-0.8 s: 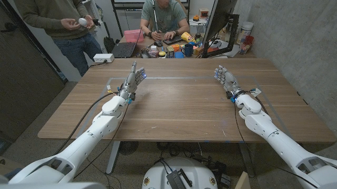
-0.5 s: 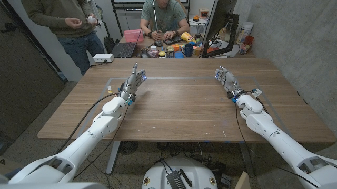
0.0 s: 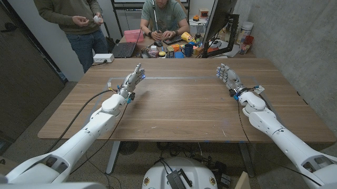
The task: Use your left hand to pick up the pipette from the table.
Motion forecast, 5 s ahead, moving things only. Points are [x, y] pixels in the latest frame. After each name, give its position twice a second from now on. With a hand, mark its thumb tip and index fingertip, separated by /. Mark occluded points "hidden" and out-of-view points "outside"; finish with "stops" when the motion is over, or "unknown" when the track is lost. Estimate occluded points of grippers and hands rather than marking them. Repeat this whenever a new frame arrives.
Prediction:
left robot hand: [140, 64]/[144, 69] [141, 63]/[140, 61] [143, 64]/[139, 56] [145, 67]/[145, 56] [147, 70]/[150, 56] [147, 77]/[154, 61] [141, 86]/[153, 73] [131, 84]/[143, 72] [128, 86]/[138, 74] [124, 88]/[133, 75] [124, 88]/[132, 76]
right robot hand: [222, 64]/[218, 68] [224, 61]/[220, 65] [224, 59]/[220, 62] [221, 58]/[218, 61] [219, 57]/[217, 60] [214, 53]/[213, 57] [211, 51]/[210, 56] [208, 54]/[208, 58] [206, 54]/[206, 58] [205, 54]/[204, 59] [204, 56]/[203, 61]

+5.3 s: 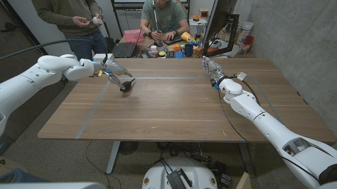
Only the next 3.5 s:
black rubber bulb pipette: [126, 86] [126, 86] [126, 86] [122, 90] [121, 88] [120, 86] [121, 75] [121, 57]
left robot hand: [124, 89]/[132, 77] [125, 92]/[133, 80] [125, 95]/[133, 84] [119, 93]/[125, 90] [118, 91]/[125, 88] [117, 88]/[124, 86] [119, 77]/[125, 75] [119, 59]/[126, 56]
right robot hand: [204, 57]/[203, 61] [204, 58]/[203, 62] [205, 55]/[204, 59] [205, 56]/[204, 60] [205, 56]/[204, 61] [205, 56]/[204, 61] [205, 53]/[203, 59] [204, 50]/[204, 56]

